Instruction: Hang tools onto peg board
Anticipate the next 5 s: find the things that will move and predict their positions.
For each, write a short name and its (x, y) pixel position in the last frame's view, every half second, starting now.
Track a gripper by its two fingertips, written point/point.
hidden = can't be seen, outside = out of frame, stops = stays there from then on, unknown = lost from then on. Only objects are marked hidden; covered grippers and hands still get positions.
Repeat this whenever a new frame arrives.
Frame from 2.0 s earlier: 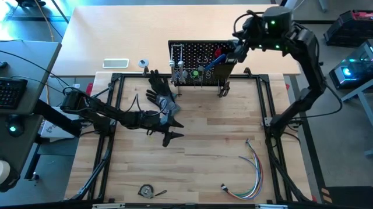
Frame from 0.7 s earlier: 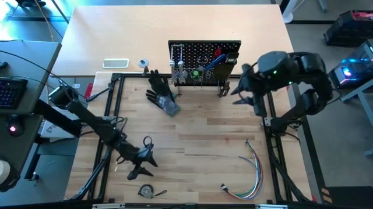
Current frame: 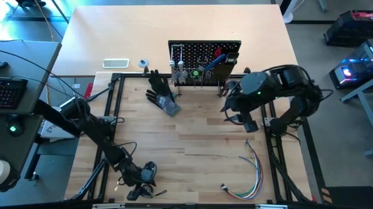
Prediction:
tape measure with wrist strap: (147, 191) (147, 191) hidden hidden hidden hidden hidden hidden (200, 103) (205, 112) (207, 120)
robot's left gripper: (156, 186)/(152, 195) (156, 194)/(152, 203) (158, 191)/(155, 200) (154, 185)/(153, 190) (158, 181)/(158, 181) (171, 151)/(171, 151) (191, 126)/(191, 126) (205, 108)/(205, 108) (206, 95)/(206, 95) (213, 108)/(213, 108) (214, 116)/(214, 116)
robot's right gripper: (225, 120)/(222, 112) (218, 129)/(215, 121) (218, 135)/(214, 128) (220, 142)/(216, 134) (222, 145)/(218, 138) (221, 147)/(218, 139) (215, 153)/(214, 147) (217, 146)/(218, 140) (218, 139)/(221, 133) (221, 127)/(225, 122) (218, 128)/(221, 124)

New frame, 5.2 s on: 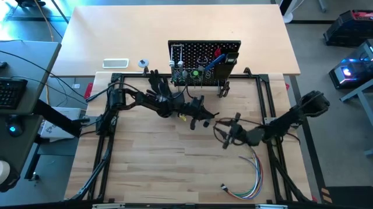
tape measure with wrist strap: (207, 122) (207, 125) (207, 127) (206, 130) (206, 131) (210, 126) (215, 118) (218, 114) stops
robot's left gripper: (214, 117)/(214, 117) (214, 119)/(214, 119) (215, 119)/(215, 119) (214, 123)/(214, 123) (212, 125)/(212, 125) (209, 123)/(207, 125) (204, 125)/(201, 128) (198, 134)/(196, 139) stops
robot's right gripper: (213, 128)/(216, 123) (210, 124)/(211, 119) (205, 122)/(206, 117) (206, 122)/(206, 121) (206, 124)/(206, 123) (207, 121)/(207, 121) (215, 109)/(215, 109) (219, 105)/(219, 105) (218, 106)/(218, 106) stops

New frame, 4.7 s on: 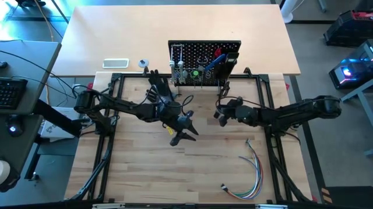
tape measure with wrist strap: (217, 114) (217, 115) (217, 115) (216, 114) (214, 114) (215, 113) (219, 112) (219, 111) (219, 110) (220, 107) (220, 105)

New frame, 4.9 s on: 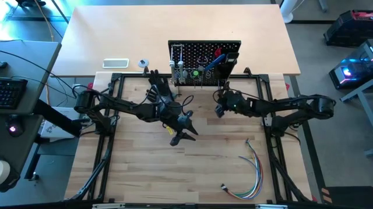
robot's left gripper: (198, 134)/(196, 139) (197, 135)/(195, 140) (195, 136)/(193, 140) (194, 137)/(192, 142) (189, 139)/(188, 144) (193, 136)/(191, 142) (193, 136)/(192, 141) (191, 138)/(190, 143) stops
robot's right gripper: (218, 100)/(218, 100) (215, 103)/(219, 100) (217, 109)/(221, 105) (217, 126)/(220, 121) (220, 130)/(222, 124) (236, 120)/(239, 114) (250, 123)/(251, 117) (252, 123)/(252, 117) (258, 124)/(258, 118) stops

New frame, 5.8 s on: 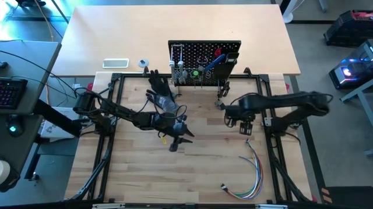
robot's left gripper: (194, 137)/(192, 142) (199, 134)/(198, 140) (201, 137)/(200, 142) (203, 135)/(202, 140) (203, 135)/(202, 141) (203, 136)/(202, 141) (203, 137)/(201, 143) (202, 138)/(201, 143) stops
robot's right gripper: (247, 125)/(248, 116) (245, 131)/(246, 123) (248, 133)/(250, 125) (252, 132)/(254, 125) (256, 132)/(258, 125) (257, 128)/(260, 122) (255, 127)/(260, 122) (255, 128)/(260, 123) (253, 132)/(259, 128) (253, 130)/(260, 126) (254, 125)/(261, 122)

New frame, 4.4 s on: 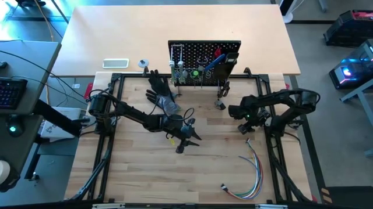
robot's right gripper: (253, 131)/(259, 126) (254, 126)/(261, 122) (254, 124)/(262, 122) (247, 119)/(254, 116) (252, 115)/(260, 114) (251, 119)/(259, 118) (251, 120)/(257, 119) (251, 121)/(257, 119) (251, 116)/(256, 115) (252, 120)/(256, 119) (249, 122)/(253, 121)

